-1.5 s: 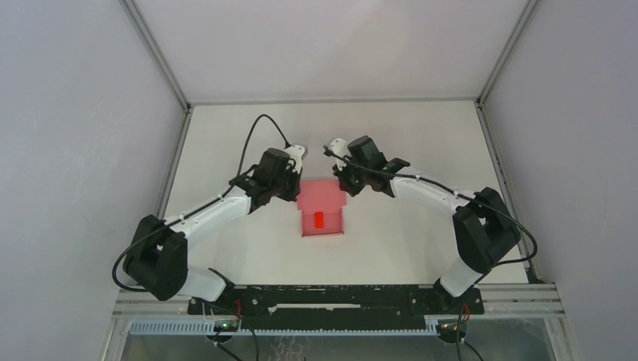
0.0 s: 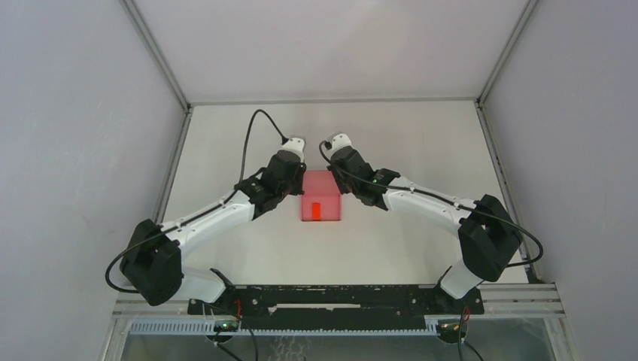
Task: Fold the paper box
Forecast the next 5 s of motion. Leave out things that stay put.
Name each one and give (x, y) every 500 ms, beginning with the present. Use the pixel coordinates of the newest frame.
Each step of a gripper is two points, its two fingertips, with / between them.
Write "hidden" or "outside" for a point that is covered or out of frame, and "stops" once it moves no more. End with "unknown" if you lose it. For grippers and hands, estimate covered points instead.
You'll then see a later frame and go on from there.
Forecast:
robot's left gripper: (301, 179)/(301, 179) (302, 180)/(302, 180) (304, 177)/(304, 178) (304, 177)/(304, 177) (306, 179)/(306, 179) (306, 182)/(306, 182) (305, 182)/(305, 182) (304, 188)/(305, 188) (304, 191)/(304, 191) stops
robot's right gripper: (341, 178)/(341, 178) (341, 177)/(341, 177) (343, 175)/(343, 175) (342, 176)/(342, 176) (344, 175)/(344, 175) (343, 177)/(343, 177) (342, 179)/(342, 179) (342, 183)/(342, 183) (341, 186)/(341, 186) (340, 187)/(340, 187) (341, 192)/(341, 192)

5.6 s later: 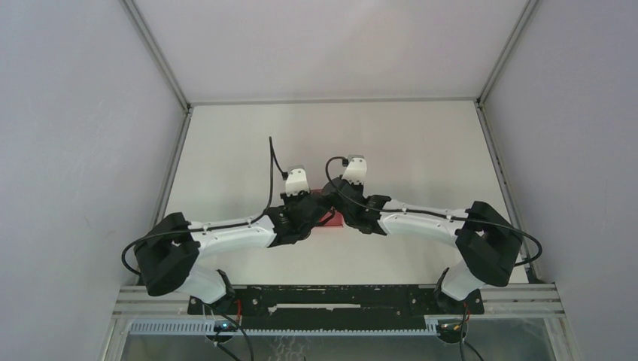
robot's left gripper: (303, 199)/(303, 199) (302, 202)/(303, 202) (299, 205)/(299, 205) (295, 209)/(295, 209) (294, 214)/(295, 214) (296, 218)/(296, 218) (297, 218)/(297, 217) (303, 217)/(303, 217) (304, 216)/(304, 216) (305, 215)/(305, 215) (308, 215)/(310, 215)
robot's right gripper: (340, 195)/(340, 195) (339, 200)/(339, 200) (335, 204)/(335, 204) (331, 205)/(331, 205) (328, 209)/(328, 209) (330, 216)/(330, 216) (329, 219)/(329, 219) (321, 225)/(326, 225) (334, 198)/(342, 198) (324, 186)/(332, 185) (320, 198)/(327, 197)

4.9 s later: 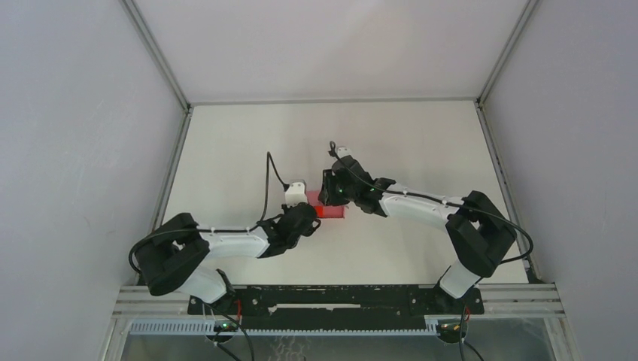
pink paper box: (324, 204) (326, 214) (326, 217) (325, 218) (326, 221) (324, 225) (322, 230) (319, 235) (319, 235) (322, 231) (322, 230)
robot's left gripper: (308, 214)/(310, 214) (307, 213)/(314, 214) (302, 211)/(304, 211) (300, 233)/(300, 233) (302, 227)/(302, 227) (303, 223)/(303, 223) (300, 218)/(300, 218) (287, 212)/(287, 212) (302, 220)/(302, 220) (317, 219)/(317, 219) (319, 217)/(319, 217)
robot's right gripper: (320, 198)/(327, 197) (319, 202)/(326, 201) (319, 202)/(326, 201) (319, 204)/(326, 202) (325, 208)/(331, 207) (323, 219)/(329, 217) (320, 223)/(326, 222) (316, 228)/(322, 226) (315, 229)/(321, 226) (319, 226)/(326, 224) (329, 233)/(335, 230)

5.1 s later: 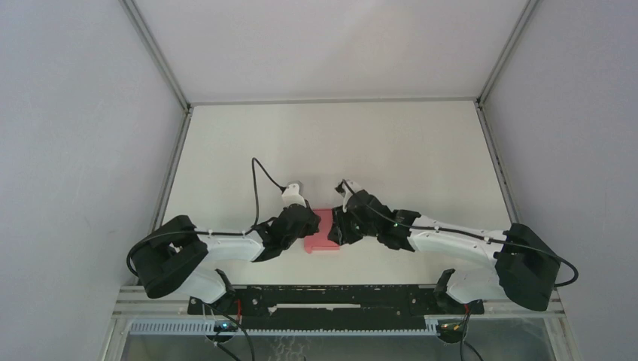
pink paper box: (322, 230) (322, 230) (322, 225) (320, 219) (319, 217) (320, 218) (318, 219) (318, 219) (320, 214) stops
robot's left gripper: (319, 217)/(319, 217) (319, 216)/(319, 216) (317, 215)/(317, 215) (315, 215)/(315, 215) (318, 217)/(318, 217) (318, 218)/(318, 218) (317, 220)/(317, 220) (319, 226)/(319, 226) (308, 223)/(308, 223) (298, 211)/(298, 211) (287, 188)/(298, 188)
robot's right gripper: (329, 237)/(335, 234) (314, 244)/(321, 242) (312, 244)/(319, 243) (328, 234)/(335, 233) (341, 220)/(348, 220) (340, 217)/(347, 216) (330, 224)/(338, 222) (332, 215)/(339, 214) (336, 212)/(344, 209) (335, 208)/(357, 200) (359, 185)/(378, 180)

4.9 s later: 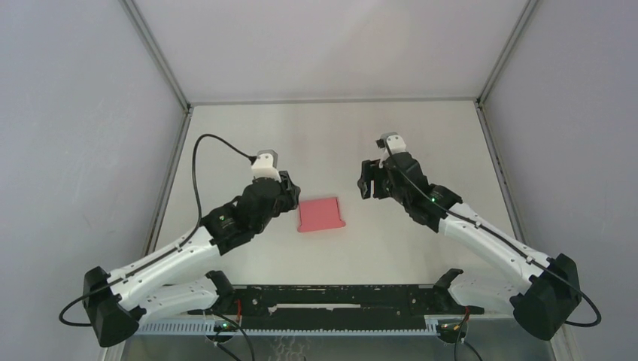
pink paper box: (321, 214) (321, 214) (321, 214) (321, 214) (321, 214) (321, 225) (320, 245) stops
robot's left gripper: (287, 189)/(298, 188) (289, 187)/(299, 187) (293, 172)/(302, 171) (294, 176)/(304, 175) (300, 188)/(308, 188) (312, 201)/(320, 201) (312, 225)/(320, 226) (296, 219)/(309, 220) (271, 211)/(297, 211) (280, 220)/(285, 220) (287, 234)/(302, 233)
robot's right gripper: (359, 183)/(378, 178) (353, 214)/(366, 209) (348, 203)/(354, 200) (345, 209)/(351, 206) (342, 210)/(348, 207) (341, 223)/(347, 220) (350, 234)/(356, 231) (349, 233)/(362, 227) (354, 211)/(374, 206) (346, 224)/(358, 220) (340, 244)/(352, 241)

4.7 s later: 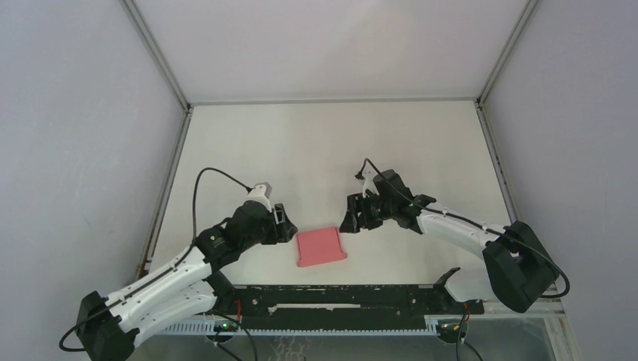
robot's left gripper: (280, 229)/(296, 228) (293, 240)/(307, 238) (297, 246)/(311, 245) (294, 250)/(309, 248) (295, 254)/(310, 252) stops
robot's right gripper: (340, 230)/(353, 226) (337, 245)/(348, 242) (334, 245)/(345, 243) stops

